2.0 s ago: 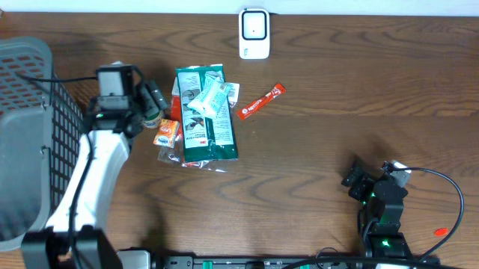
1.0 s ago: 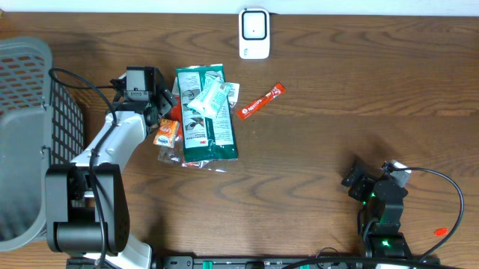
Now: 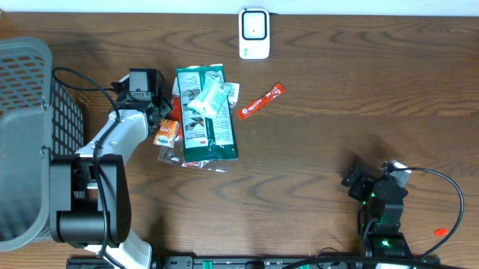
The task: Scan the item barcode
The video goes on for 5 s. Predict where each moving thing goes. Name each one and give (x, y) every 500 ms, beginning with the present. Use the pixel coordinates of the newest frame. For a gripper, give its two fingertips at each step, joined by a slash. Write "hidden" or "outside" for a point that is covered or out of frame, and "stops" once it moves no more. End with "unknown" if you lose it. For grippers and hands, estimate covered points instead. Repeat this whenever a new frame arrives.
white jar with green lid: hidden hidden (158, 109) (168, 100) (185, 86) (210, 87) (221, 95) (221, 92) (218, 85) stops
small orange packet: (166, 132) (165, 132) (166, 133) (164, 133) (159, 131) stops
robot's left gripper: (139, 118)/(159, 103) (140, 117)/(158, 104) (142, 116)/(160, 103) (149, 95)/(167, 81) (174, 78)/(193, 73) (210, 78)/(221, 88) (222, 87)/(224, 103) (222, 82)/(224, 102) (221, 63)/(222, 96) (219, 67)/(221, 105) (219, 70)/(221, 106)

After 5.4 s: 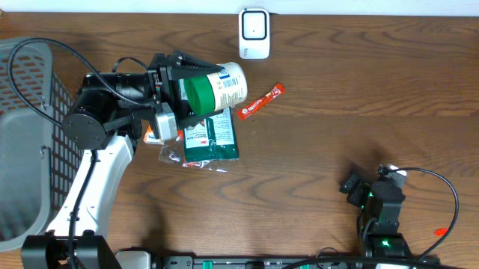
white jar with green lid: (216, 89) (216, 89) (215, 91) (214, 100) (214, 106) (213, 111) (213, 96) (215, 79) (225, 70) (237, 62) (240, 58)
robot's left gripper: (219, 71)/(221, 105) (219, 72)/(221, 105) (218, 74)/(221, 105) (217, 85)/(220, 114) (215, 103)/(219, 129) (215, 96)/(219, 127) (215, 74)/(220, 113) (217, 57)/(222, 95) (220, 49)/(226, 78) (239, 44)/(248, 69) (235, 46)/(243, 65)

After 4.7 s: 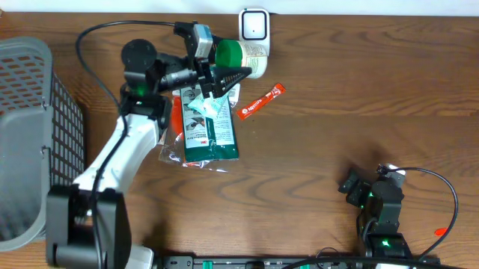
white jar with green lid: (242, 58) (239, 58) (242, 50) (250, 37) (252, 29) (250, 23) (249, 25) (248, 26) (243, 24) (240, 20) (247, 26)
robot's left gripper: (240, 46)/(249, 67) (236, 45)/(244, 65) (237, 52)/(245, 68) (251, 25)/(259, 38) (249, 20)/(258, 28) (255, 13)/(264, 20) (237, 14)/(243, 14) (249, 27)/(253, 15) (240, 27)/(244, 10) (236, 23)/(240, 6) (255, 36)/(258, 19)

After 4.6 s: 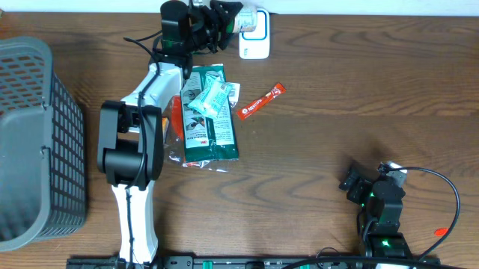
white jar with green lid: (239, 19) (249, 27) (256, 34) (255, 32) (254, 33) (254, 34) (254, 34) (252, 26) (255, 29) (258, 31) (278, 44)
robot's left gripper: (238, 24)/(242, 6) (255, 41)/(259, 24) (253, 38)/(256, 21) (252, 38)/(253, 19) (253, 39)/(252, 19) (253, 42)/(252, 21) (253, 40)/(252, 19) (249, 32)/(248, 12) (256, 39)/(251, 17) (260, 38)/(255, 16) (272, 17)/(272, 7)

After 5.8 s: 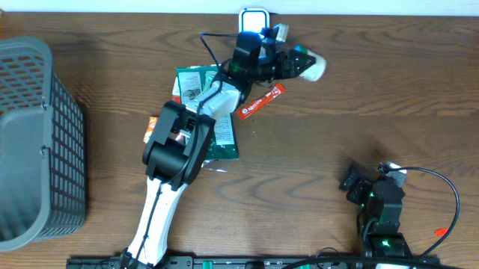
white jar with green lid: (310, 64) (308, 75) (301, 85) (311, 97) (320, 107) stops
robot's left gripper: (300, 62)/(313, 60) (300, 71)/(317, 77) (294, 81)/(311, 93) (311, 94)/(325, 111) (318, 99)/(332, 117) (315, 92)/(331, 113) (323, 64)/(348, 92) (219, 6)/(261, 25) (92, 12)/(140, 8) (97, 23)/(142, 19) (105, 40)/(147, 37)
robot's right gripper: (352, 167)/(385, 182) (352, 168)/(384, 183) (352, 168)/(385, 183) (352, 168)/(385, 182) (353, 167)/(385, 182) (353, 167)/(385, 182) (353, 166)/(385, 181) (333, 137)/(365, 134) (312, 157)/(329, 141) (319, 137)/(347, 139) (321, 121)/(353, 121)

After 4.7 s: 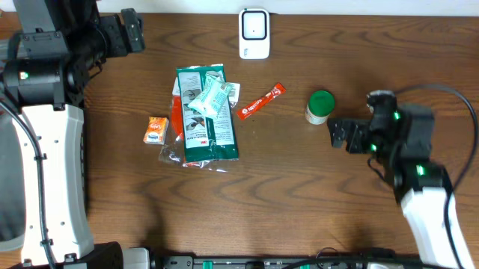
white jar with green lid: (320, 107) (320, 107) (320, 107) (320, 105) (360, 98) (415, 91) hidden hidden hidden hidden (478, 126)
robot's left gripper: (96, 26)/(141, 22) (115, 52)/(154, 48) (136, 55)/(173, 54) (143, 55)/(180, 55) (166, 55)/(204, 60) (197, 58)/(233, 68) (220, 68)/(254, 81) (226, 67)/(260, 82) (223, 66)/(257, 81) (220, 65)/(254, 79) (220, 63)/(254, 78)
robot's right gripper: (329, 121)/(363, 122) (308, 115)/(340, 109) (305, 119)/(335, 109) (309, 112)/(326, 106) (333, 91)/(353, 88) (451, 110)/(475, 120) outside outside outside outside outside

